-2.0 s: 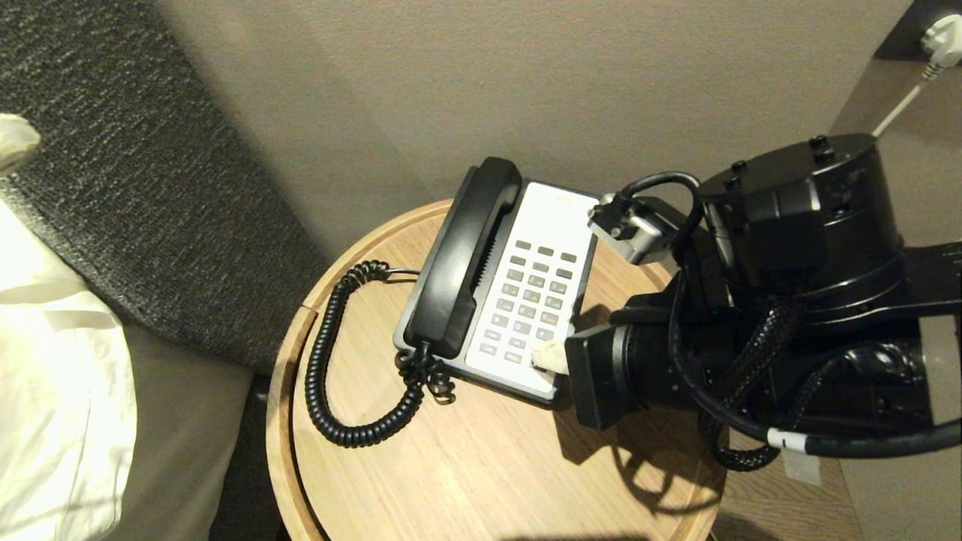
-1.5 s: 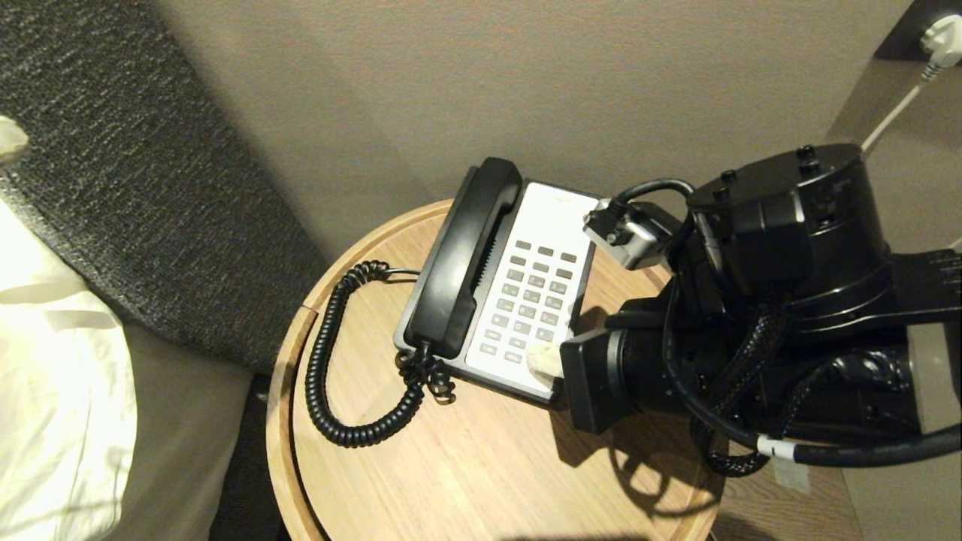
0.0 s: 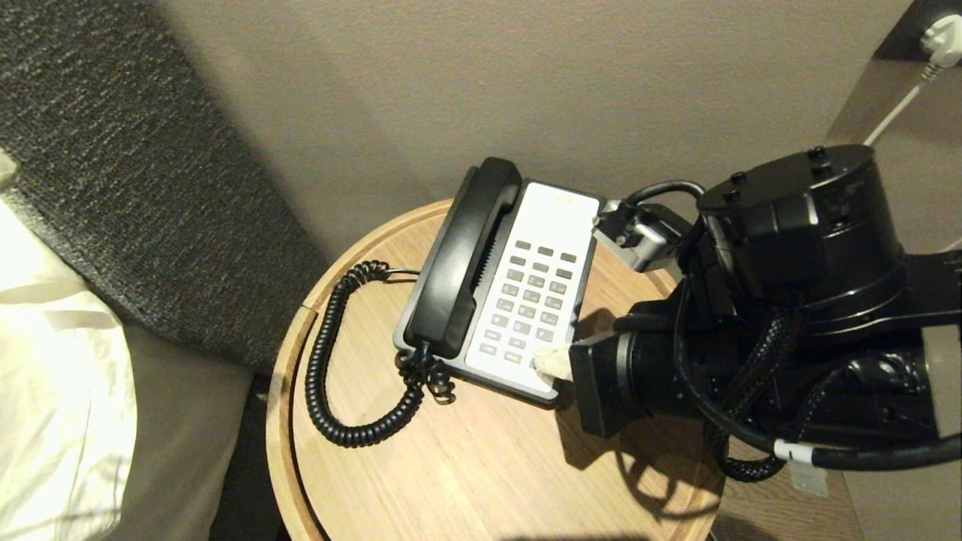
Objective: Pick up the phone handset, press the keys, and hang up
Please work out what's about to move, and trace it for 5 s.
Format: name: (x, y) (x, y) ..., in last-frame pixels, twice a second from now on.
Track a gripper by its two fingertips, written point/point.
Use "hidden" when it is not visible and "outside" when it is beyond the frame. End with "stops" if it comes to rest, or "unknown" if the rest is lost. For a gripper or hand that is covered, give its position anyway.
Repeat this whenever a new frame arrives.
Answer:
robot's right gripper: (541, 362)/(543, 361) (541, 363)/(543, 362) (540, 360)/(542, 359) (539, 366)/(541, 365) (535, 368)/(537, 367) (538, 361)/(540, 361) (540, 362)/(542, 361) (536, 362)/(538, 361) (549, 351)/(551, 350) (567, 327)/(569, 326) (582, 312)/(584, 311)

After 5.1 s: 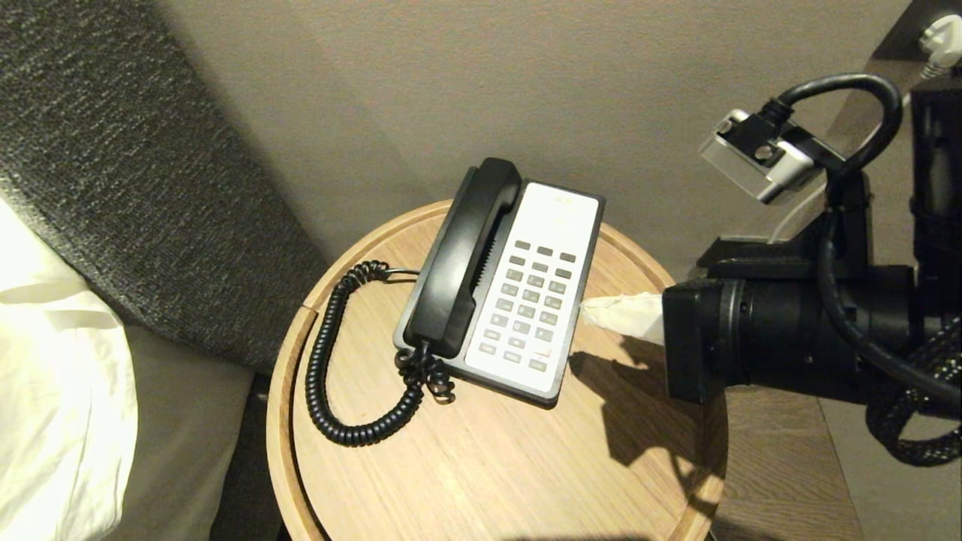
robot's right gripper: (586, 309)/(588, 308) (599, 303)/(601, 303) (613, 307)/(615, 307) (770, 283)/(771, 283) outside outside outside outside stops

